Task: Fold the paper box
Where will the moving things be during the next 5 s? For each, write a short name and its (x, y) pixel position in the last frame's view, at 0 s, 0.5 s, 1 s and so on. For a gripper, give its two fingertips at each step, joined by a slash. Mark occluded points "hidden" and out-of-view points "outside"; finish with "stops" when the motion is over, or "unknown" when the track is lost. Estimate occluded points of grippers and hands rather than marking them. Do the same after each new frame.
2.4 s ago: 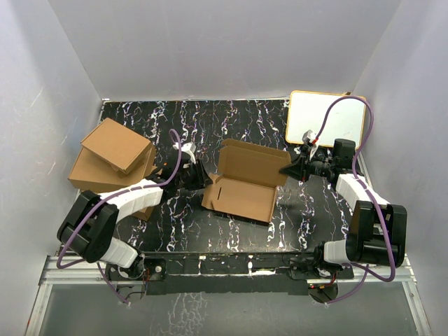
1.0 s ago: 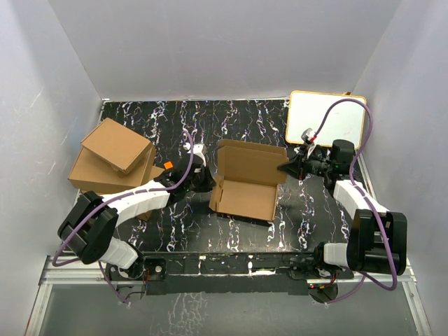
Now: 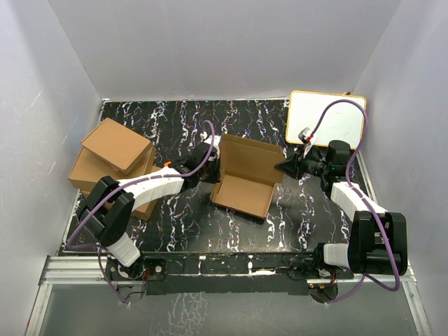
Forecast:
brown cardboard box with hinged lid: (247, 176) (245, 179) (244, 180) (245, 181) (246, 183) stops
robot's left gripper: (220, 176)/(221, 176) (218, 174)/(220, 174) (204, 172)/(207, 172) (201, 191)/(202, 190) (212, 190)/(213, 190) (214, 196)/(216, 196) (215, 201)/(218, 200) (216, 200)/(220, 199) (215, 198)/(220, 196) stops

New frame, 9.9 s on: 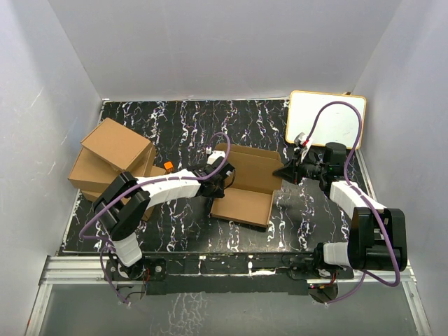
robot's left gripper: (213, 193)/(218, 194) (213, 194)/(218, 194) (215, 194)/(216, 194) (213, 195)/(214, 195) (210, 195)/(214, 196) (209, 200)/(216, 201) (209, 205)/(216, 206) (213, 207)/(214, 207) (208, 205)/(214, 205) (208, 200)/(220, 201) (188, 177)/(201, 176)

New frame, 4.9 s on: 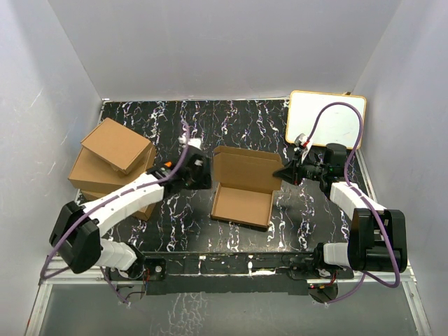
small orange cube: (168, 166) (168, 166) (168, 166) (168, 166) (169, 168) (174, 169) hidden hidden hidden hidden (250, 189)
robot's left gripper: (196, 182)/(210, 182) (172, 159)/(185, 163) (166, 153)/(180, 163) (166, 161)/(176, 168) (166, 168)/(175, 174) (173, 170)/(178, 172) (200, 176)/(206, 177) (242, 199)/(248, 200) (240, 198)/(254, 199) (220, 179)/(234, 180) (193, 165)/(204, 165)
robot's right gripper: (273, 173)/(274, 172) (274, 172)/(274, 172) (274, 172)/(274, 172) (274, 172)/(274, 172) (274, 172)/(274, 172) (274, 172)/(274, 172) (274, 172)/(274, 172) (274, 172)/(274, 172) (274, 172)/(274, 172) (275, 171)/(275, 170) (273, 162)/(273, 162)

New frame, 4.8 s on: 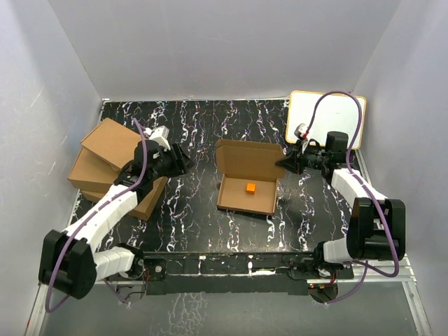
brown cardboard box with hinged lid: (249, 176) (246, 178) (245, 178) (245, 176) (245, 176) (244, 176) (244, 176) (246, 166) (243, 155) stops
small orange cube: (251, 188) (248, 189) (247, 190) (246, 191) (244, 192) (243, 192) (243, 192) (246, 183) (240, 173) stops
robot's left gripper: (186, 165)/(196, 163) (201, 157)/(212, 162) (213, 157)/(217, 159) (216, 157)/(217, 157) (216, 157)/(216, 157) (216, 157)/(216, 158) (216, 157)/(216, 157) (218, 148)/(219, 148) (215, 136)/(215, 136) (215, 140)/(216, 140) (217, 144)/(218, 144)
robot's right gripper: (275, 162)/(276, 162) (271, 162)/(272, 161) (270, 162)/(271, 161) (271, 161)/(274, 155) (273, 150)/(274, 147) (272, 153)/(274, 149) (272, 154)/(272, 153) (272, 143)/(273, 142) (267, 133)/(268, 132) (266, 138)/(268, 137) (269, 141)/(270, 141)

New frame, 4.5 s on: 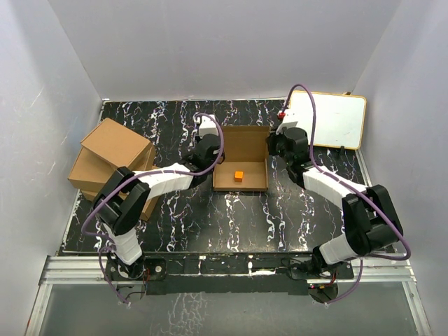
brown cardboard box with hinged lid: (242, 158) (242, 155) (243, 152) (244, 155) (246, 161) (246, 166) (247, 171) (248, 175) (250, 179) (252, 181) (253, 181)
small orange cube: (239, 176) (240, 173) (240, 169) (241, 170) (242, 175) (242, 173) (243, 171) (243, 170) (247, 172) (248, 175) hidden
robot's left gripper: (215, 140)/(216, 140) (217, 143)/(218, 143) (217, 136)/(217, 136) (218, 139)/(218, 139) (220, 144)/(221, 144) (221, 151)/(222, 151) (220, 161)/(221, 161) (221, 165)/(221, 165) (225, 168)/(225, 168) (225, 169)/(226, 170) (226, 171)/(226, 171)
robot's right gripper: (267, 139)/(268, 139) (268, 140)/(270, 140) (266, 133)/(268, 133) (268, 137)/(269, 137) (271, 144)/(272, 144) (272, 151)/(274, 151) (270, 161)/(272, 161) (268, 168)/(272, 168) (267, 169)/(282, 167) (271, 180)/(289, 177) (262, 174)/(270, 168)

